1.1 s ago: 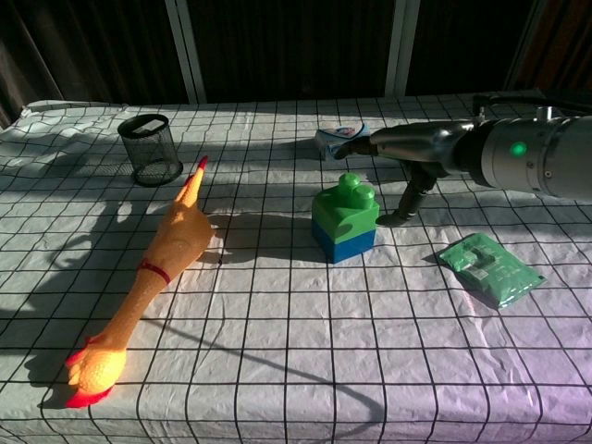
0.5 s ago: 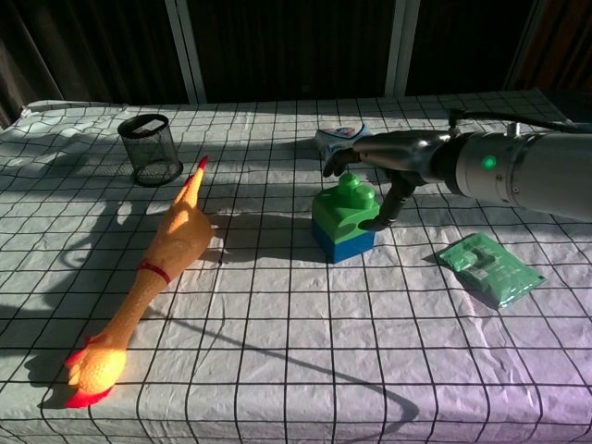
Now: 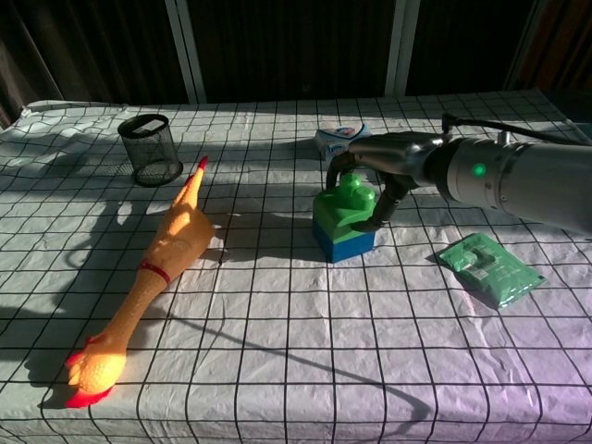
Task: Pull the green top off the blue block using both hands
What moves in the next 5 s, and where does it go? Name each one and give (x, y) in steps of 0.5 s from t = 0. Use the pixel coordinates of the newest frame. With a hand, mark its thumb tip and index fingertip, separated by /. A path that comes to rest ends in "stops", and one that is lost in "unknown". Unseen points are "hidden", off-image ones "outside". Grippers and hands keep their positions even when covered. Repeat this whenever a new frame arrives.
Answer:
green toy block: (345, 208) (339, 186) (310, 97) (246, 50) (190, 56) (172, 66) (174, 76) (182, 79) (194, 65) (232, 39) (326, 47)
blue toy block: (343, 232) (336, 209) (295, 126) (225, 85) (171, 91) (154, 101) (157, 109) (158, 111) (151, 109) (129, 112) (88, 163)
left robot hand: outside outside outside outside (83, 133)/(97, 70) (120, 133)/(116, 86) (129, 136)/(124, 99) (129, 133)/(124, 101) (123, 131)/(117, 103) (99, 128)/(96, 100) (54, 180)/(56, 141)
right robot hand: (352, 227)/(328, 191) (345, 206)/(323, 166) (316, 119)/(302, 67) (249, 67)/(245, 12) (191, 70)/(190, 15) (171, 80)/(171, 25) (173, 89)/(174, 34) (181, 93)/(182, 39) (193, 82)/(195, 26) (229, 52)/(233, 5) (324, 62)/(331, 16)

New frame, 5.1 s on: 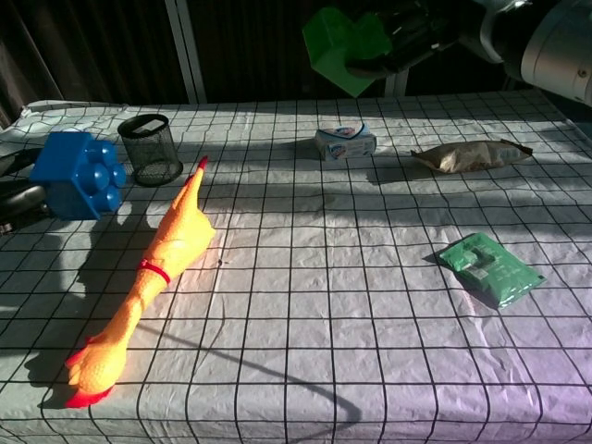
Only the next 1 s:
green toy block: (347, 51) (389, 150) (401, 207)
blue toy block: (79, 176) (73, 228) (88, 240)
left robot hand: (44, 193)/(47, 152) (45, 248)/(54, 199) (38, 267)/(53, 208)
right robot hand: (346, 67)/(353, 20) (392, 168)/(377, 124) (405, 213)/(378, 161)

